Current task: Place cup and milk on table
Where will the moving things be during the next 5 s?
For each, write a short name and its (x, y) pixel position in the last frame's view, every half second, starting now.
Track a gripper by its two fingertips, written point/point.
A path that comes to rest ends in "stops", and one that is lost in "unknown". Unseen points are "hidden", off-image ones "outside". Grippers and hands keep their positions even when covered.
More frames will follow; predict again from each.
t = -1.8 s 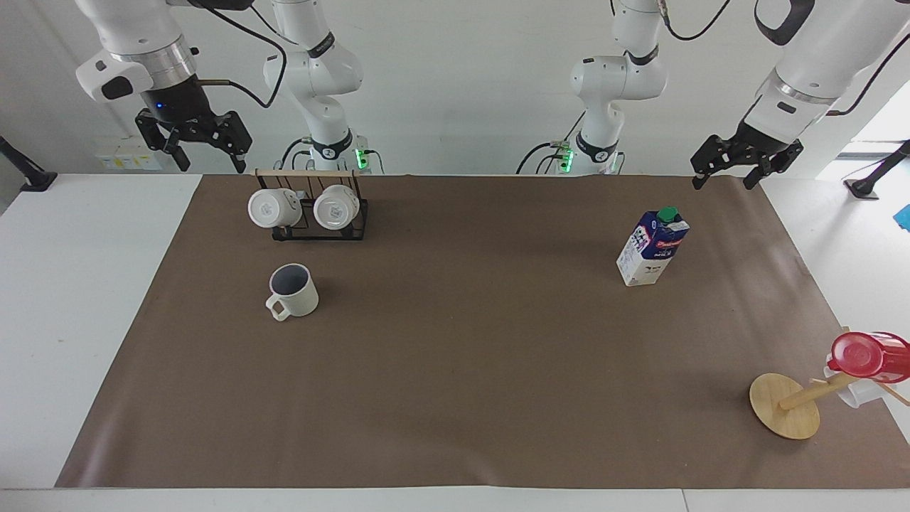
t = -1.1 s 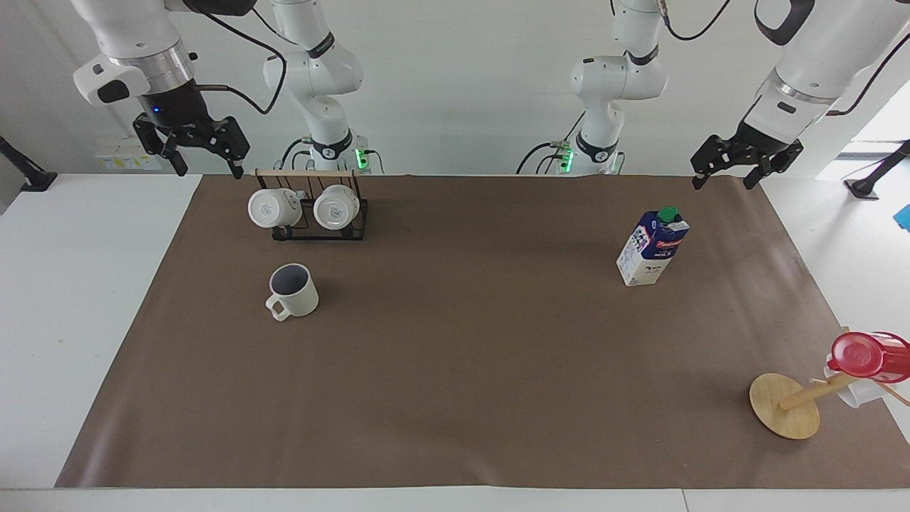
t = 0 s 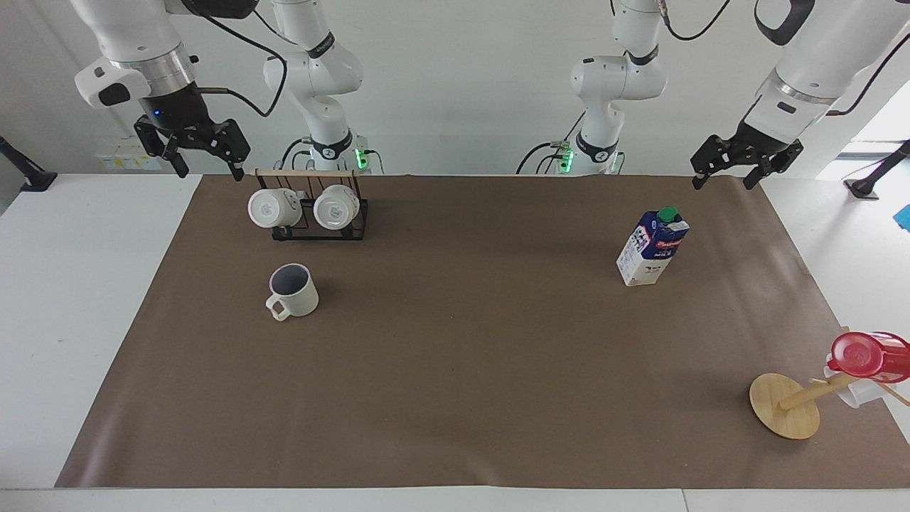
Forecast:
robot's right gripper: (186, 174)/(238, 178) (186, 174)/(238, 178) (186, 174)/(238, 178) (186, 174)/(238, 178) (187, 175)/(239, 178) (191, 178)/(242, 181) (209, 217)/(257, 220) (230, 267)/(275, 269) (251, 289)/(292, 289) stops

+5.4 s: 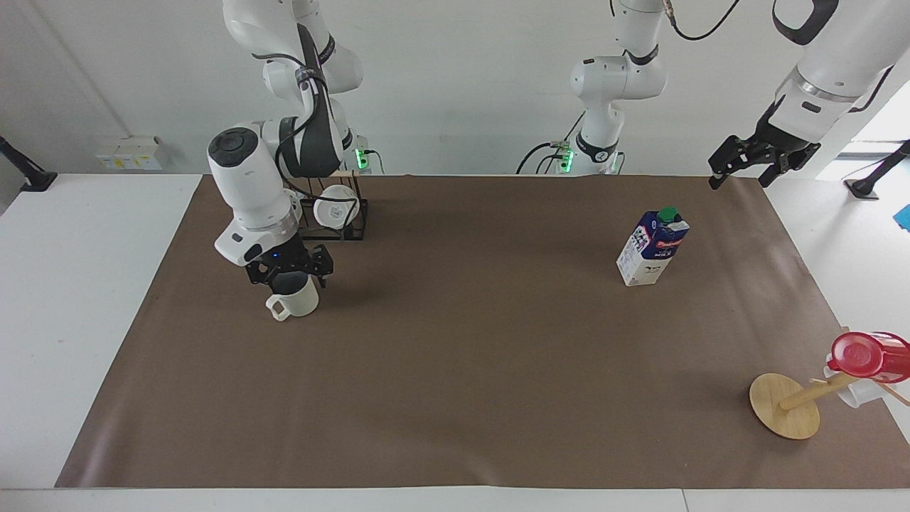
white mug with dark interior: (293, 292) (293, 292) (293, 292) (293, 294) (288, 301) (283, 310) (291, 312) (382, 296) (430, 284) (449, 281) (456, 283)
robot's left gripper: (716, 185)/(762, 183) (710, 186)/(757, 184) (715, 189)/(762, 188) (716, 189)/(764, 187) (717, 189)/(764, 187) (714, 189)/(761, 188) (718, 188)/(766, 185) (705, 184)/(751, 183) (663, 199)/(708, 201) (652, 209)/(694, 210) (651, 215)/(693, 216)
robot's right gripper: (277, 291)/(321, 285) (284, 292)/(326, 286) (288, 298)/(329, 293) (298, 301)/(319, 298) (307, 300)/(309, 300) (300, 307)/(302, 307) (336, 308)/(338, 309) (401, 298)/(403, 298) (448, 290)/(450, 291) (468, 288)/(469, 289) (472, 287)/(474, 288)

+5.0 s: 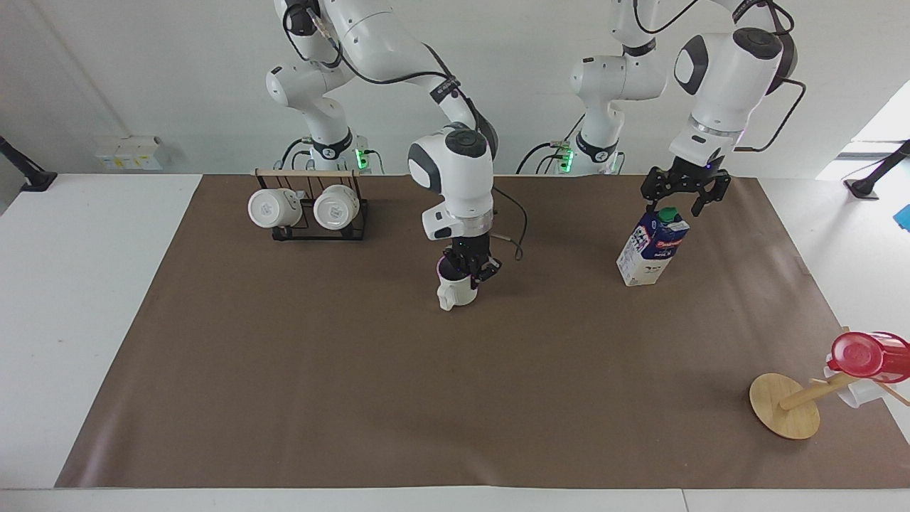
blue and white milk carton: (651, 249) (651, 249) (651, 249) (651, 249) (651, 249) (656, 247) (633, 242) (581, 245) (545, 257) (521, 271) (520, 273)
robot's left gripper: (651, 215)/(693, 216) (648, 220)/(689, 221) (646, 228)/(686, 229) (645, 231)/(685, 232) (650, 234)/(677, 234) (658, 232)/(680, 232) (642, 225)/(665, 223) (577, 225)/(599, 224) (535, 247)/(556, 246) (516, 258)/(537, 256) (515, 261)/(536, 260)
robot's right gripper: (472, 287)/(474, 288) (467, 287)/(476, 291) (451, 282)/(487, 294) (405, 263)/(448, 271) (340, 237)/(384, 243) (262, 223)/(310, 228) (226, 204)/(278, 208) (224, 176)/(278, 178) (214, 184)/(268, 184) (216, 191)/(270, 191) (203, 188)/(257, 189)

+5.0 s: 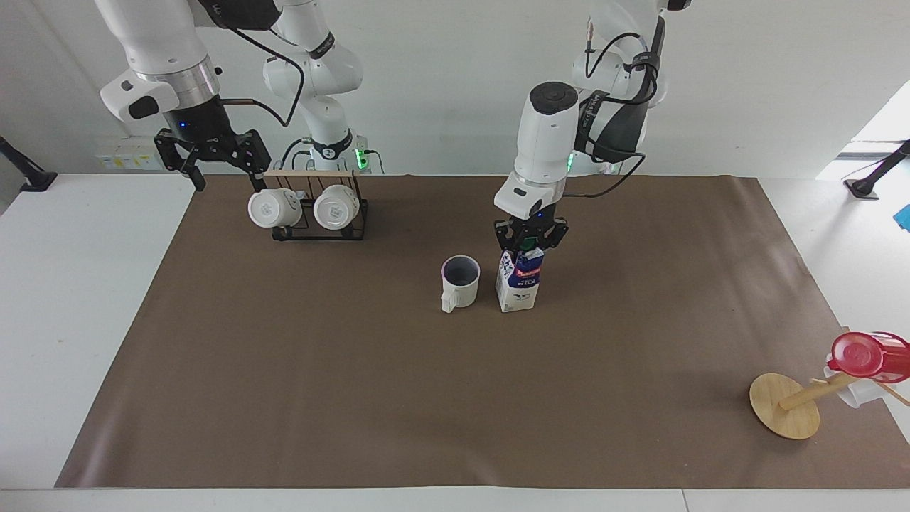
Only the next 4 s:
robot's left gripper: (515, 261)/(536, 260) (511, 261)/(543, 259) (513, 253)/(556, 249) (573, 225)/(620, 220) (663, 206)/(713, 202) (686, 198)/(737, 194) (696, 193)/(745, 191) (695, 186)/(744, 185) (693, 184)/(743, 184)

